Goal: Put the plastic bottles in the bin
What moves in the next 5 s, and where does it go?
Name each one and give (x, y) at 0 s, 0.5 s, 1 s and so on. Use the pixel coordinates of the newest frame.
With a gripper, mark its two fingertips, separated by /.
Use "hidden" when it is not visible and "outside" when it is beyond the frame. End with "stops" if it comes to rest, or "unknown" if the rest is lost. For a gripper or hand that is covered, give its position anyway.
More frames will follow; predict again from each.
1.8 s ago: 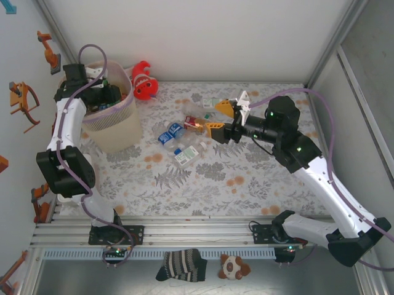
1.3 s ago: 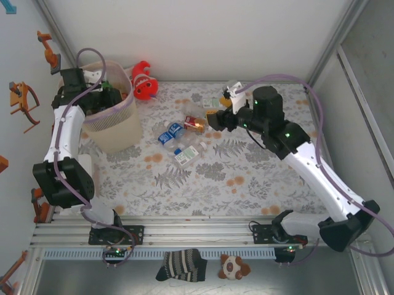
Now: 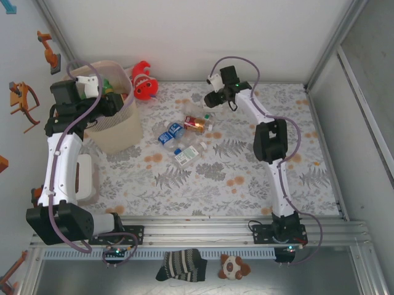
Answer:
clear bottle with white label: (213, 103) (213, 104) (215, 105) (217, 107) (220, 108) (222, 108) (223, 107) (225, 105) (228, 104) (231, 94) (214, 94)
cream plastic bin: (103, 108) (98, 112) stops
robot's left gripper: (117, 99)/(123, 99) (126, 99)/(132, 100) (124, 100)/(132, 100) (122, 101)/(130, 102) (121, 99)/(130, 100) (120, 98)/(129, 99) (120, 98)/(129, 99) (118, 98)/(129, 99) (119, 97)/(129, 98) (131, 92)/(140, 95) (166, 92)/(175, 100)
robot's right gripper: (207, 101)/(218, 95) (205, 101)/(216, 94) (212, 106)/(224, 100) (222, 120)/(235, 116) (236, 104)/(247, 112) (236, 100)/(240, 112) (235, 100)/(236, 111) (236, 104)/(237, 111) (243, 95)/(245, 102) (244, 71)/(249, 76) (220, 69)/(226, 69)

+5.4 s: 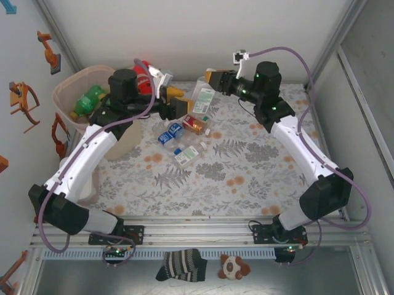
clear bottle with white label: (203, 98) (197, 101) (193, 101) (174, 93) (130, 79) (102, 78) (104, 84) (110, 90) (112, 92) stops
robot's left gripper: (184, 94)/(192, 104) (192, 94)/(198, 103) (196, 96)/(199, 102) (178, 88)/(183, 93) (123, 75)/(131, 75) (93, 77)/(101, 73) (96, 81)/(103, 76) (110, 93)/(115, 87) (114, 98)/(119, 92) (113, 97)/(120, 89) (103, 94)/(113, 83)
robot's right gripper: (206, 74)/(212, 73) (197, 78)/(201, 77) (196, 78)/(201, 77) (202, 78)/(211, 75) (204, 80)/(213, 77) (204, 81)/(214, 78) (205, 81)/(214, 78) stops

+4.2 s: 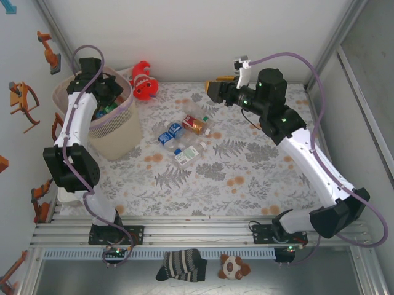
robot's left gripper: (115, 98)/(120, 92) (110, 97)/(119, 88) (104, 89)/(110, 82) (118, 90)/(118, 90) (118, 88)/(118, 87) (115, 78)/(120, 73) (139, 77)/(148, 77) (172, 107)/(182, 113) (185, 141)/(196, 151) (185, 148)/(197, 160) (186, 145)/(197, 158)
robot's right gripper: (206, 83)/(216, 81) (206, 83)/(216, 80) (206, 83)/(216, 80) (206, 84)/(216, 81) (207, 85)/(217, 82) (208, 87)/(218, 85) (211, 97)/(222, 95) (222, 104)/(233, 102) (237, 109)/(251, 109) (242, 113)/(256, 113) (243, 113)/(257, 113)

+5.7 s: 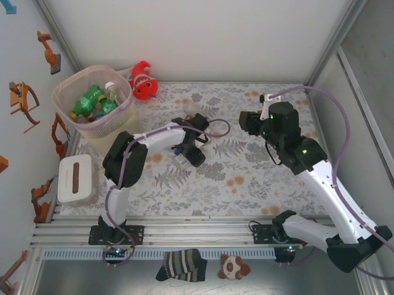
clear bottle with white label: (188, 155) (188, 155) (180, 133) (146, 91) (111, 78) (99, 94) (87, 109) (92, 113) stops
robot's left gripper: (187, 151)/(197, 163) (188, 150)/(196, 160) (184, 127)/(194, 136) (148, 96)/(162, 99) (98, 76)/(115, 73) (71, 91)/(86, 82) (72, 108)/(84, 97) (83, 116)/(94, 104) (75, 107)/(88, 92) (91, 93)/(92, 92) (100, 105)/(100, 105)

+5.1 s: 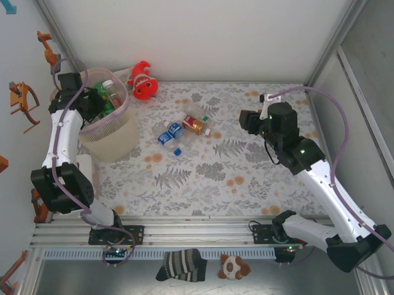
robot's left gripper: (100, 106)/(100, 106) (99, 95)/(99, 95) (112, 73)/(112, 73) (112, 79)/(112, 79) (108, 76)/(108, 76) (111, 85)/(111, 85) (107, 72)/(107, 72) (127, 74)/(130, 74) (159, 96)/(166, 96) (173, 118)/(182, 118) (170, 130)/(185, 129)
robot's right gripper: (244, 112)/(257, 112) (244, 112)/(257, 113) (244, 113)/(257, 113) (245, 114)/(258, 114) (245, 114)/(258, 114) (246, 114)/(260, 114) (246, 114)/(260, 114) (244, 114)/(257, 114) (242, 115)/(255, 115) (239, 115)/(252, 115) (237, 114)/(250, 114)

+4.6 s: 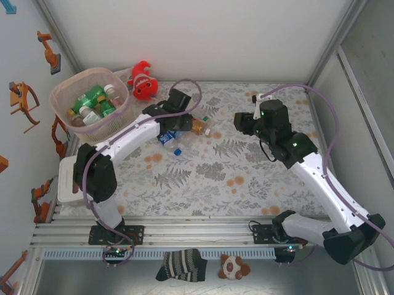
blue-label bottle with blue cap: (166, 140) (166, 140) (165, 140) (164, 140) (163, 139) (161, 135) (147, 113) (133, 92) (106, 89) (81, 106) (80, 115)
robot's left gripper: (178, 121)/(188, 122) (169, 133)/(183, 131) (160, 144)/(173, 139) (159, 143)/(173, 136) (160, 145)/(172, 139) (160, 142)/(172, 136) (159, 124)/(170, 118) (143, 90)/(156, 86) (94, 92)/(108, 87) (73, 104)/(86, 97) (68, 116)/(81, 108)

